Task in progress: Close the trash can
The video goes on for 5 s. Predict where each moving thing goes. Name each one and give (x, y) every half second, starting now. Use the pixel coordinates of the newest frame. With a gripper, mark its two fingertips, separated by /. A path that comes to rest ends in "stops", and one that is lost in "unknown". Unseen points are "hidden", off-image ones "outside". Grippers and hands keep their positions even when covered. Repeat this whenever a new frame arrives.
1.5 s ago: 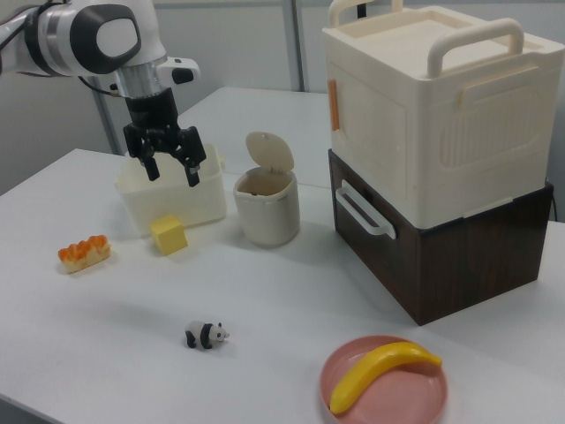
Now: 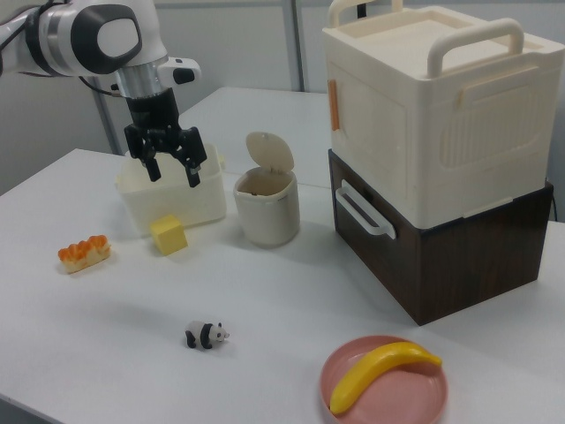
white trash can lid: (270, 152) (270, 152) (270, 152) (270, 152) (270, 152) (270, 152) (270, 152) (269, 155) (266, 168) (265, 177) (266, 182)
gripper: (197, 185)/(161, 181) (190, 190)/(171, 187) (182, 191)/(182, 191) (205, 173)/(205, 173) (229, 134)/(229, 134) (252, 111)/(252, 111) (262, 118)/(262, 118) (268, 128)/(268, 128) (271, 153)/(271, 153) (270, 183)/(269, 183) (270, 183)/(269, 183)

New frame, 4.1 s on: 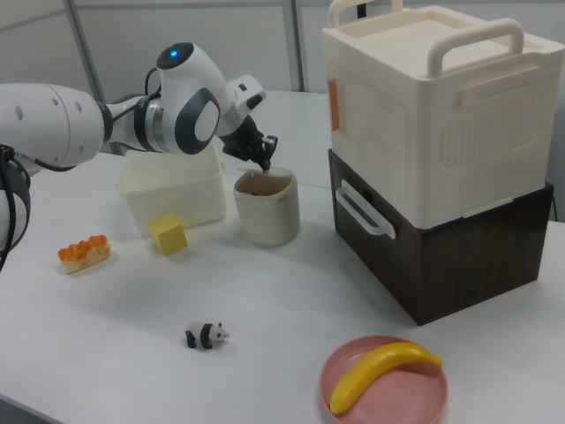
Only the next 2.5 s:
gripper: (270, 166)/(270, 166) (270, 184)/(270, 184) (267, 185)/(266, 185) (233, 179)/(233, 179) (196, 172)/(190, 172) (196, 174)/(164, 171)

